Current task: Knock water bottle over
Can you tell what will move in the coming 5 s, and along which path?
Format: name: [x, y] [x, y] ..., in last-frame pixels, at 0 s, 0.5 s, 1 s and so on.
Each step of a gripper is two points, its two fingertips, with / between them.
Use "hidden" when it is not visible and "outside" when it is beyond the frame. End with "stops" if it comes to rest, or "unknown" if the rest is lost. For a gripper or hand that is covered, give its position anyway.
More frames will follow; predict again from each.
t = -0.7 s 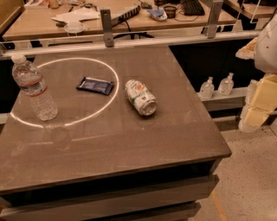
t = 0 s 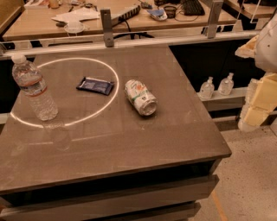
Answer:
clear plastic water bottle: [35, 89] [35, 89] [35, 89] [35, 89] [35, 89] [35, 89] [35, 89] [35, 89] [35, 89] [37, 86] [41, 79]
robot gripper with yellow fingers: [244, 127]/[237, 53] [221, 123]/[209, 48] [199, 118]/[181, 43] [187, 116]/[170, 39] [171, 115]/[160, 41] [115, 121]/[122, 51] [58, 126]/[84, 61] [37, 122]/[70, 62] [24, 115]/[58, 62] [14, 104]/[43, 58] [17, 87]/[36, 51]

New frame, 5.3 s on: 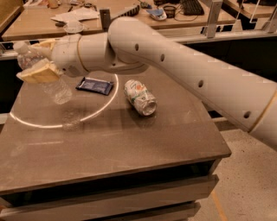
clear plastic water bottle: [44, 74] [45, 66] [47, 58] [47, 73] [48, 88] [50, 100] [55, 105] [58, 110] [61, 118] [62, 123] [61, 126]
robot gripper with yellow fingers: [19, 76]/[31, 47] [23, 75]/[26, 42] [28, 73]/[21, 38] [30, 90]/[20, 56] [32, 106]/[19, 75] [36, 119]/[21, 90] [43, 126]/[28, 100] [47, 131]/[33, 107] [50, 140]/[37, 116] [50, 145]/[38, 121] [51, 148]/[38, 123]

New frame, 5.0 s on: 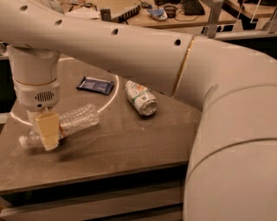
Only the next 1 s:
robot gripper with yellow fingers: [51, 148]/[38, 123] [58, 157]/[45, 109] [61, 166]/[60, 98]

